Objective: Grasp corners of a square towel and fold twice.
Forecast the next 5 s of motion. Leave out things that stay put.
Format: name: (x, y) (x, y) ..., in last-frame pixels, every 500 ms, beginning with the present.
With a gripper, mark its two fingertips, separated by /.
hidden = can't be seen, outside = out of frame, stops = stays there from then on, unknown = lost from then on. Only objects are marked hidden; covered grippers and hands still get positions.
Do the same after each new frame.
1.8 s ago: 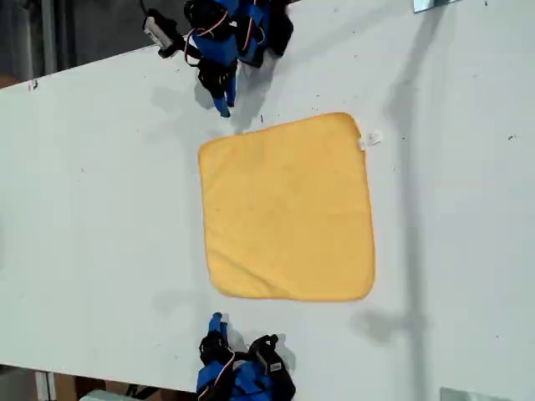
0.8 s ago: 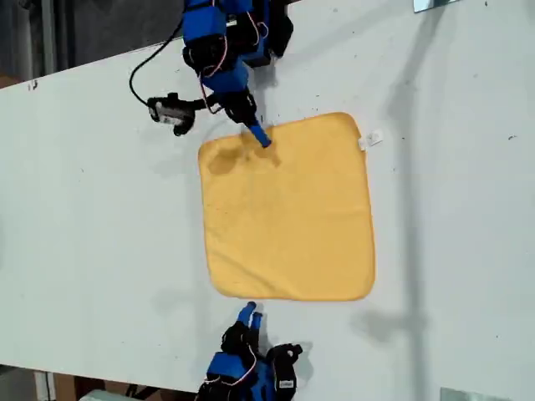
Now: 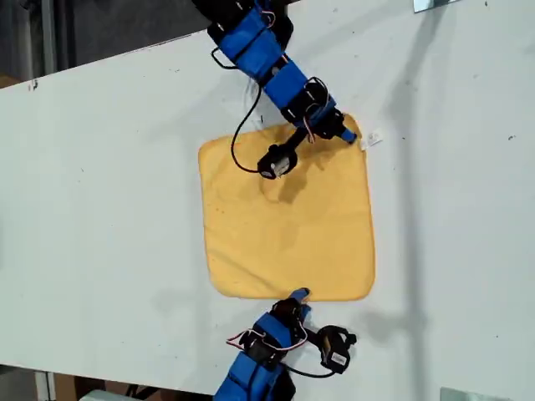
yellow square towel: (288, 211) (288, 211) (289, 212) (289, 212) (289, 212) (288, 212) (283, 213) (268, 211) (227, 209) (192, 210) (184, 221)
right gripper: (354, 140)/(344, 135) (349, 142)/(345, 139) (349, 142)/(345, 140) (349, 143)/(345, 140) (349, 143)/(345, 140) (349, 143)/(345, 141) (342, 147)/(339, 144) (299, 156)/(296, 153) (214, 145)/(214, 142) (145, 141)/(148, 138) (143, 162)/(145, 158)
left gripper: (307, 290)/(308, 307) (311, 293)/(313, 312) (330, 290)/(332, 309) (351, 286)/(351, 306) (364, 282)/(365, 303) (366, 286)/(366, 301) (351, 294)/(352, 298) (306, 276)/(307, 280) (227, 286)/(229, 290) (160, 297)/(163, 300) (144, 303)/(146, 307)

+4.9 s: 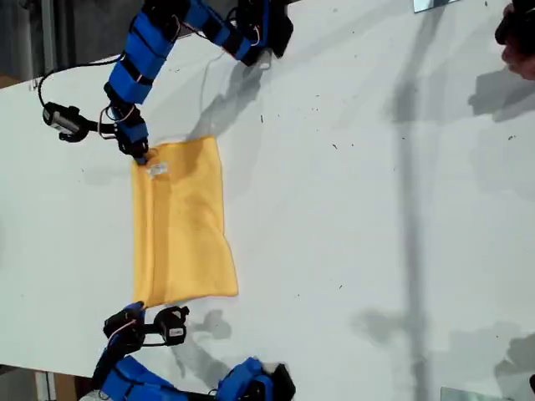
yellow square towel: (183, 221) (191, 215) (200, 213) (205, 215) (207, 216) (209, 215) (210, 215) (211, 215) (204, 183) (200, 179) (200, 191)
right gripper: (141, 164)/(144, 160) (154, 152)/(156, 148) (177, 143)/(179, 138) (198, 145)/(200, 141) (211, 155)/(212, 151) (219, 167)/(214, 143) (212, 167)/(207, 135) (214, 164)/(209, 131) (203, 126)/(202, 118) (187, 134)/(187, 129) (187, 172)/(187, 167)
left gripper: (140, 304)/(143, 307) (165, 297)/(167, 300) (183, 293)/(186, 297) (199, 293)/(202, 297) (212, 295)/(215, 299) (215, 288)/(223, 302) (213, 294)/(225, 313) (211, 311)/(224, 326) (212, 309)/(226, 322) stops

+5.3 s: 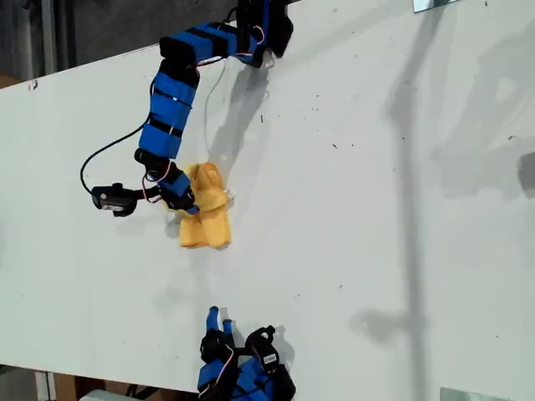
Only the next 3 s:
yellow square towel: (201, 206) (200, 215) (203, 222) (205, 225) (223, 218) (246, 215) (252, 215)
right gripper: (196, 211)/(196, 206) (199, 229)/(200, 224) (211, 249)/(204, 232) (200, 239)/(192, 220) (219, 218)/(209, 204) (248, 215)/(233, 203) (224, 196)/(214, 180)

